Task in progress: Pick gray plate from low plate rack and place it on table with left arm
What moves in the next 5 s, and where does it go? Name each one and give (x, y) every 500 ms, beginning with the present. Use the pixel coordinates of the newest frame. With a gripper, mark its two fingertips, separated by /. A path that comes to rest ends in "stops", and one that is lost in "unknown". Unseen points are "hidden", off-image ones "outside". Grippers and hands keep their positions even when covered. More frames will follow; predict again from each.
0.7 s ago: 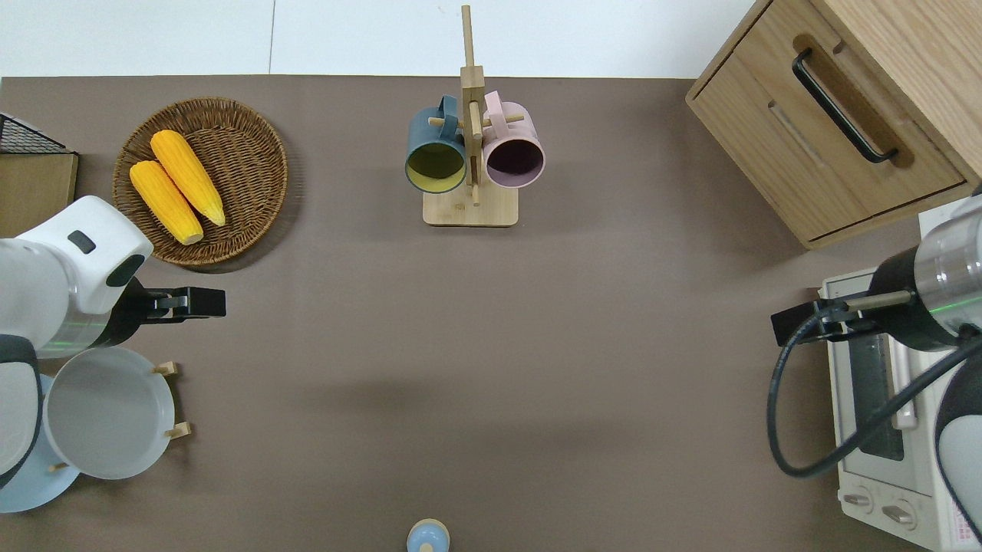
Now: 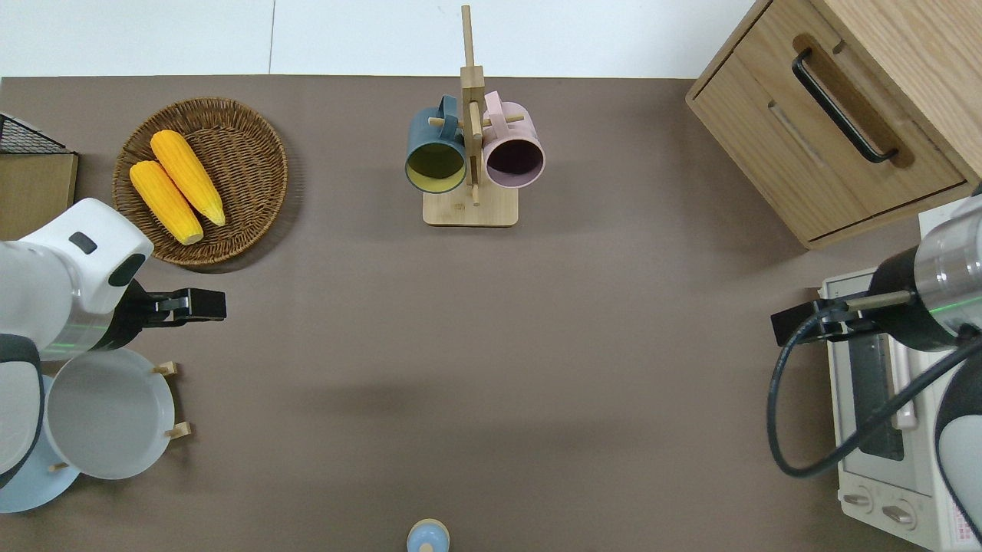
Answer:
gray plate: (109, 412) (109, 412) (109, 412) (110, 412) (125, 405) (140, 398) (177, 391) (266, 387) (309, 394) stops
left gripper: (226, 299)/(226, 313) (184, 329)/(182, 342) (143, 360)/(138, 370) (105, 387)/(97, 397) (111, 380)/(104, 390) (117, 372)/(111, 384) (145, 366)/(141, 378) (228, 367)/(225, 379) (281, 373)/(276, 384) (281, 363)/(276, 376) (281, 354)/(275, 368)

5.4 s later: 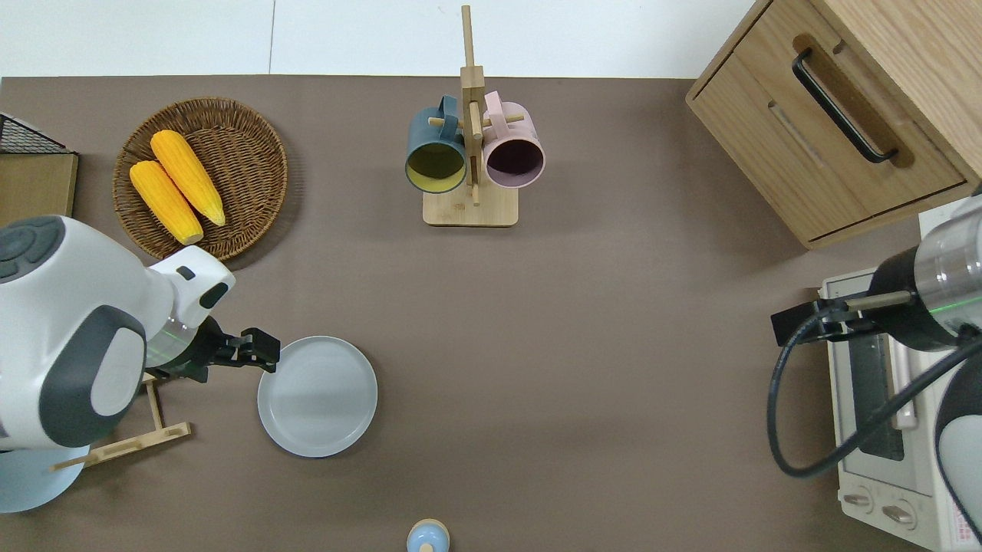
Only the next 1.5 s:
left gripper: (281, 347)/(275, 362) (239, 311)/(238, 325) (208, 301)/(208, 314) (207, 291)/(207, 305)

